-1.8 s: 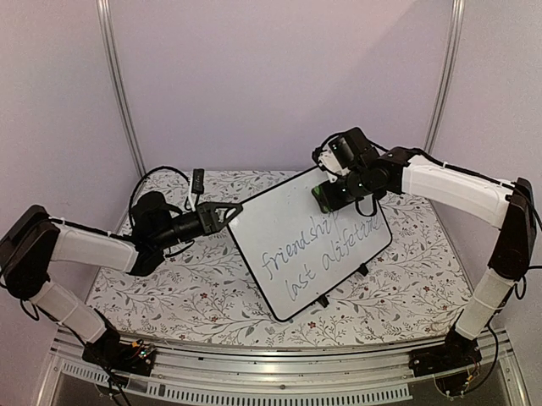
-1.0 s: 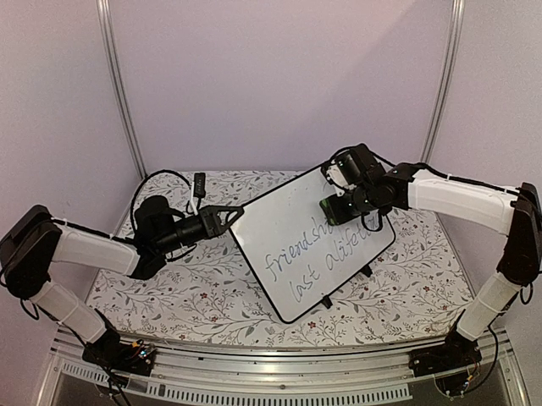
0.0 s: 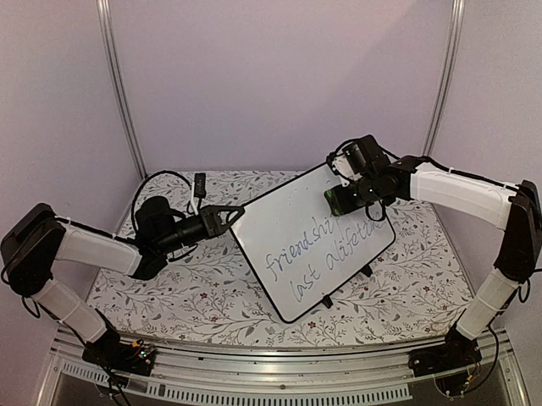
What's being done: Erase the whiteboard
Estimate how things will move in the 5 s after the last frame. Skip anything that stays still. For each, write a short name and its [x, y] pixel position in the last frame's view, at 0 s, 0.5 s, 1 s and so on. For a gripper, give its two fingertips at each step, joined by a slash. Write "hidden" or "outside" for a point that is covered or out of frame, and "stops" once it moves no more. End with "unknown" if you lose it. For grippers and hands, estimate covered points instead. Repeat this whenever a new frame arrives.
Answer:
green and black eraser: [335, 201] [335, 190] [341, 197] [340, 196] [331, 205] [312, 223] [281, 251] [275, 256] [274, 272] [280, 290] [271, 275]
robot's right gripper: [331, 204]/[338, 202] [333, 188]/[341, 186] [341, 204]/[349, 201] [337, 190]/[344, 188] [334, 202]/[341, 199] [296, 219]/[303, 214] [278, 256]/[285, 251] [271, 260]/[279, 255] [273, 283]/[281, 277] [283, 296]/[290, 291] [272, 272]/[280, 267]

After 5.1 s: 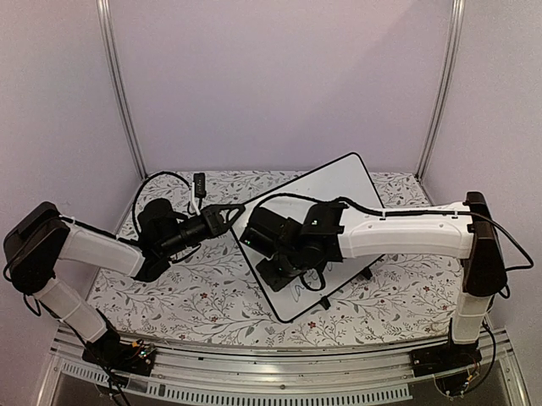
green and black eraser: [270, 272] [278, 275] [275, 264] [282, 269] [287, 271] [284, 268] [290, 282] [292, 262] [298, 257] [302, 258] [299, 262]
robot's right gripper: [272, 272]/[280, 267] [282, 281]/[290, 276] [274, 258]/[282, 252] [289, 274]/[296, 268] [286, 271]/[293, 266] [283, 265]/[290, 259] [291, 287]/[298, 281] [293, 262]/[301, 256] [294, 253]/[301, 248] [306, 264]/[313, 259] [300, 244]/[307, 239]

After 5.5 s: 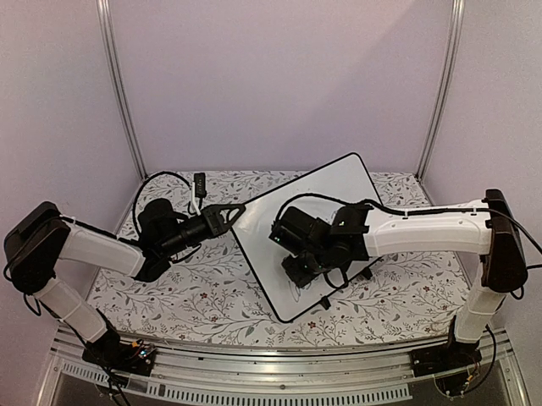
green and black eraser: [295, 269] [304, 262] [305, 249] [310, 249] [315, 249] [315, 236] [325, 249] [324, 235] [322, 227] stops
robot's right gripper: [295, 269]/[303, 264] [312, 264]/[319, 259] [308, 249]/[315, 245] [310, 248]/[317, 243] [320, 255]/[327, 251] [311, 232]/[319, 228] [325, 252]/[333, 249] [323, 233]/[330, 230] [322, 239]/[329, 236] [321, 241]/[329, 237] [317, 223]/[325, 220]

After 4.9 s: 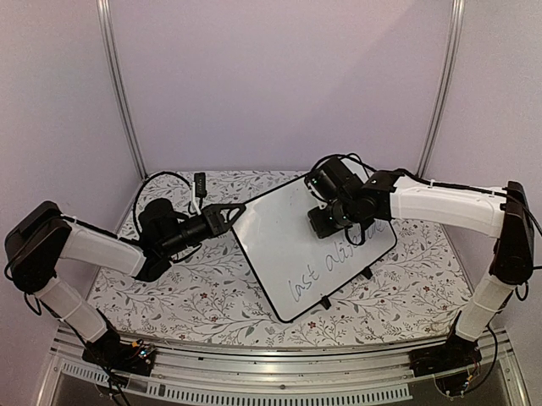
green and black eraser: [318, 222] [329, 236] [332, 238] [332, 233] [333, 227] [334, 223] [344, 243] [338, 221] [341, 222] stops
robot's right gripper: [317, 223]/[324, 220] [330, 245]/[338, 242] [325, 227]/[332, 224] [334, 242]/[341, 239] [334, 240]/[341, 237] [332, 226]/[339, 223] [343, 247]/[350, 244] [336, 224]/[343, 222] [346, 239]/[354, 237] [341, 221]/[348, 218] [341, 225]/[348, 223]

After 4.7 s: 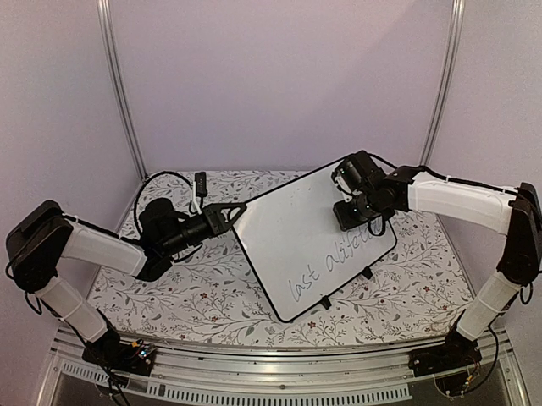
green and black eraser: [343, 215] [342, 221] [342, 222] [345, 217] [350, 223] [346, 235] [343, 242] [320, 249] [298, 262] [288, 271] [291, 283]
robot's right gripper: [342, 218]/[349, 215] [342, 232]/[349, 229] [336, 220]/[343, 218] [350, 219]/[358, 217] [344, 226]/[351, 224] [343, 238]/[349, 236] [345, 245]/[352, 243] [320, 248]/[327, 245] [287, 276]/[295, 272] [285, 271]/[293, 266] [288, 288]/[296, 283]

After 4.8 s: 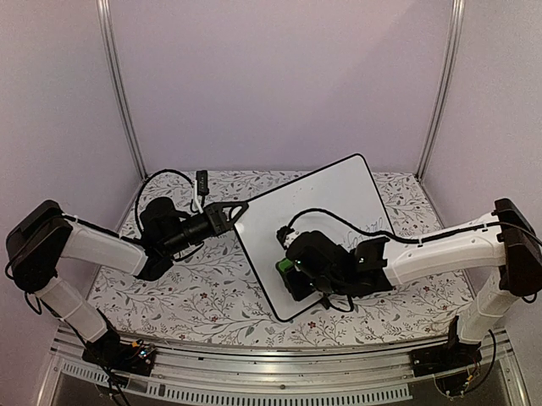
green and black eraser: [288, 272] [296, 298] [311, 310] [301, 306] [292, 297] [303, 313] [302, 300] [302, 283] [306, 290] [311, 286] [316, 283]
robot's right gripper: [285, 276]/[293, 272] [294, 302]/[302, 298] [308, 314]/[316, 309] [301, 308]/[308, 303] [296, 293]/[303, 288] [307, 310]/[314, 305] [306, 298]/[313, 293] [304, 280]/[311, 275] [304, 291]/[311, 287] [307, 295]/[314, 291] [314, 272]/[321, 269]

